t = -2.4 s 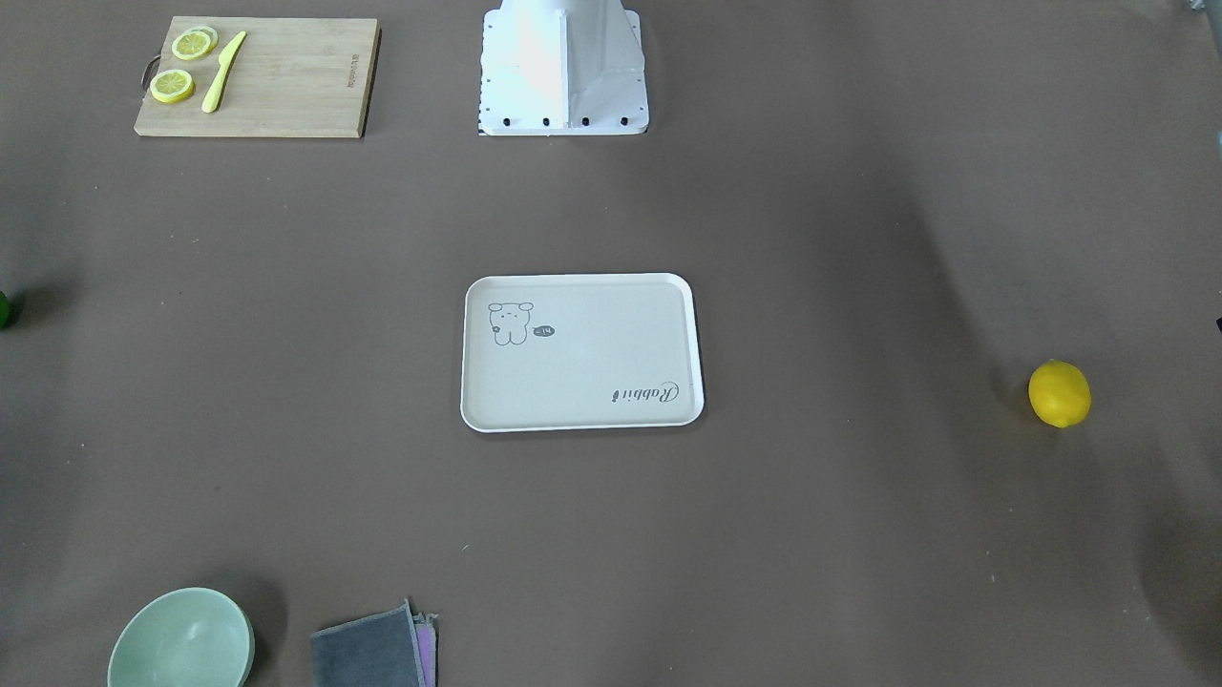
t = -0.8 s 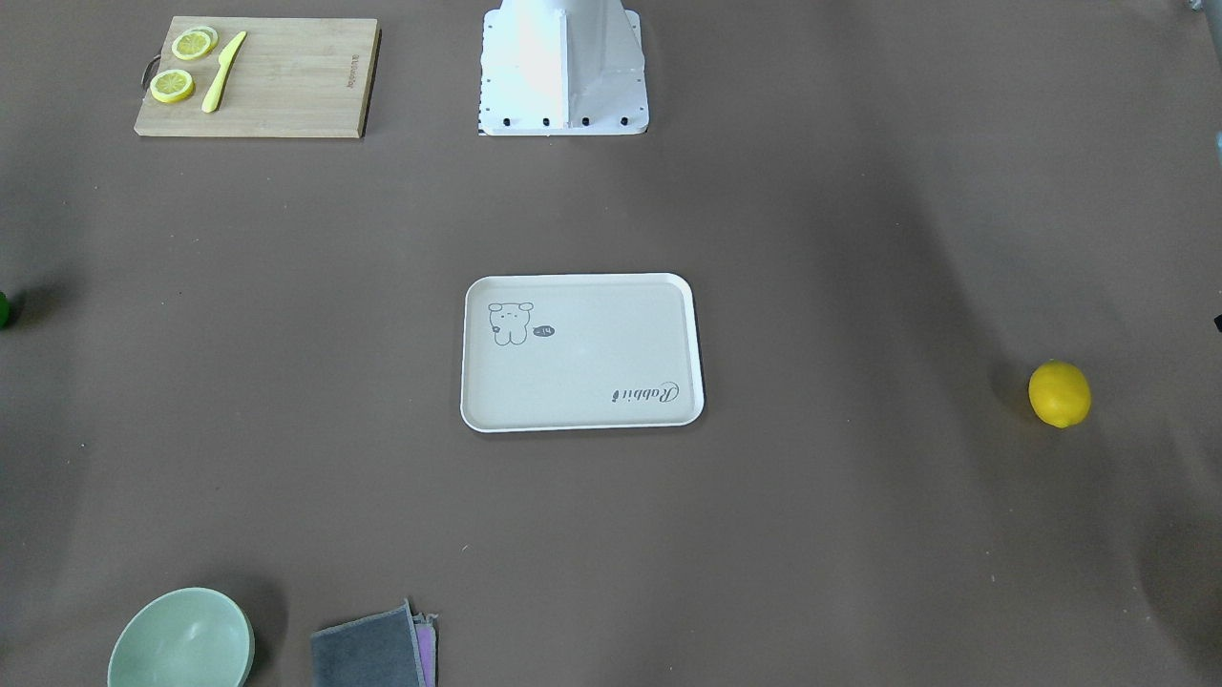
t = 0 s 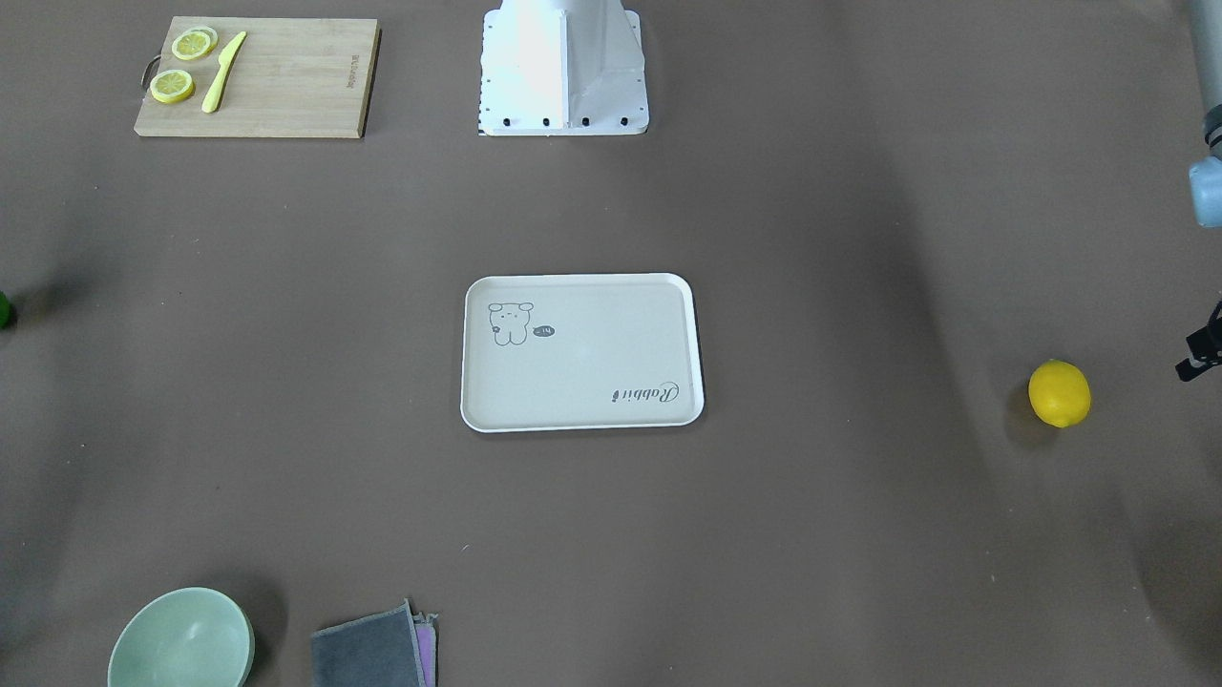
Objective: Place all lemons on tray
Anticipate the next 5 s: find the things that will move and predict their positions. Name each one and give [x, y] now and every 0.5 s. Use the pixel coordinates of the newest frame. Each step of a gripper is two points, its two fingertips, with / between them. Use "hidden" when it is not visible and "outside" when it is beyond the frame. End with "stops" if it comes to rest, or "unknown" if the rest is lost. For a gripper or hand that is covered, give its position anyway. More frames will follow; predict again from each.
yellow lemon: [1060, 393] [1060, 393] [1060, 393] [1060, 393] [1060, 394] [1057, 395] [999, 398] [930, 395] [833, 373] [736, 350] [654, 329]
robot's left gripper: outside/[1186, 377] [1178, 423]/[1105, 400] [1105, 416]/[1038, 390] [1114, 407]/[1047, 383] [1103, 401]/[1038, 379] [1081, 398]/[1026, 379] [1040, 395]/[996, 383] [916, 381]/[874, 378] [751, 343]/[709, 343] [683, 314]/[639, 313] [692, 311]/[633, 310]
robot's right gripper: outside [9, 325]/outside [20, 324]/outside [26, 322]/outside [29, 321]/outside [30, 321]/outside [31, 321]/outside [35, 323]/outside stops

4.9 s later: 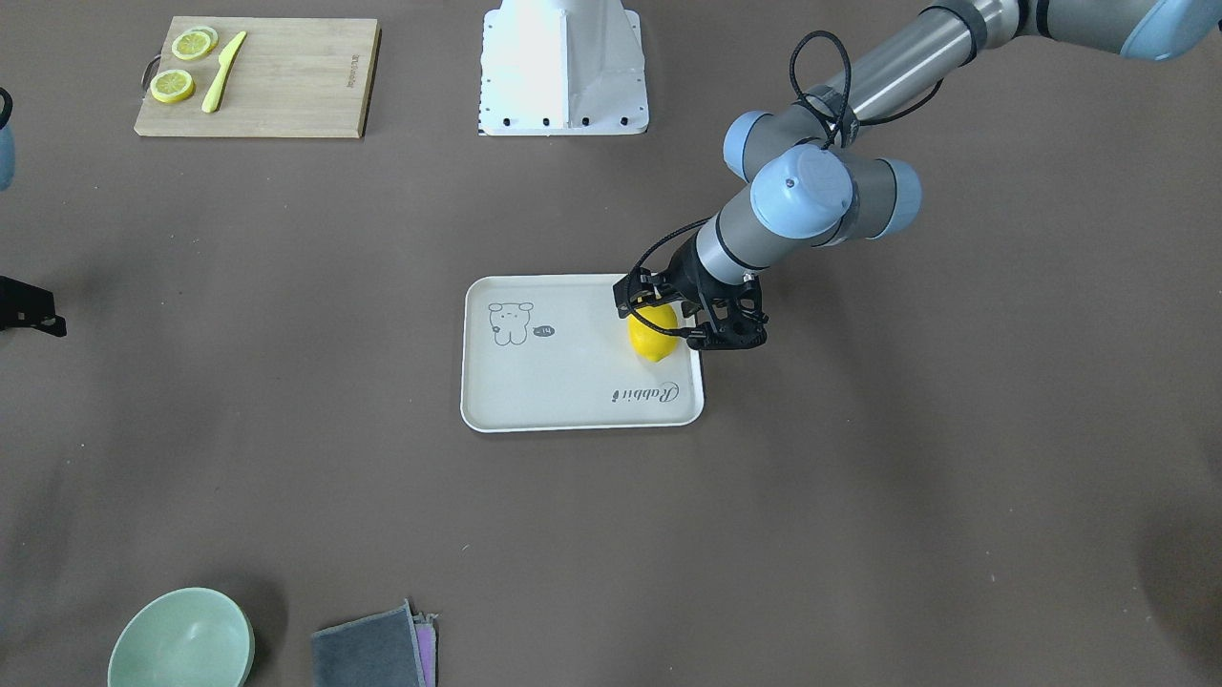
green lime: hidden hidden hidden hidden hidden [2, 309] [2, 309] [2, 309] [5, 316] [11, 334] [118, 349]
robot's left gripper: [688, 308]/[630, 307] [769, 364]/[709, 370] [989, 431]/[924, 427] [1063, 433]/[996, 418] stops
robot's right gripper: [43, 323]/outside [44, 322]/outside [50, 325]/outside [31, 306]/outside outside outside outside outside outside [1, 319]/outside [87, 356]/[40, 367]

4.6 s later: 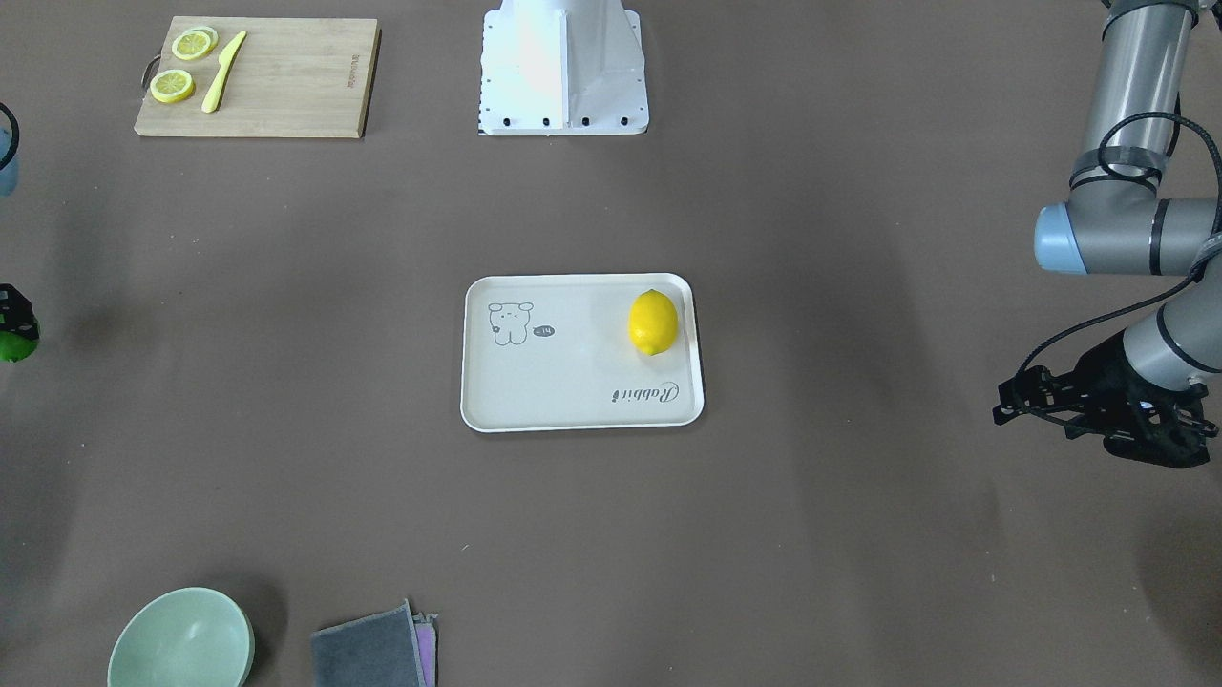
green lime: [13, 340] [161, 353] [309, 366] [420, 344] [497, 334] [504, 343] stops
robot's left gripper: [1064, 431]/[998, 416] [1063, 431]/[996, 416] [1061, 432]/[994, 417] [1060, 431]/[994, 416] [1059, 430]/[993, 416] [1058, 430]/[992, 416] [1059, 429]/[992, 416] [1063, 430]/[996, 416] [1117, 423]/[1053, 411] outside/[1195, 371] outside
robot's right gripper: [15, 330]/outside [137, 363]/[89, 373] [333, 360]/[288, 366] [478, 341]/[436, 345] [518, 341]/[477, 346] [539, 348]/[470, 358] [516, 363]/[444, 371] [310, 416]/[229, 425] outside outside outside

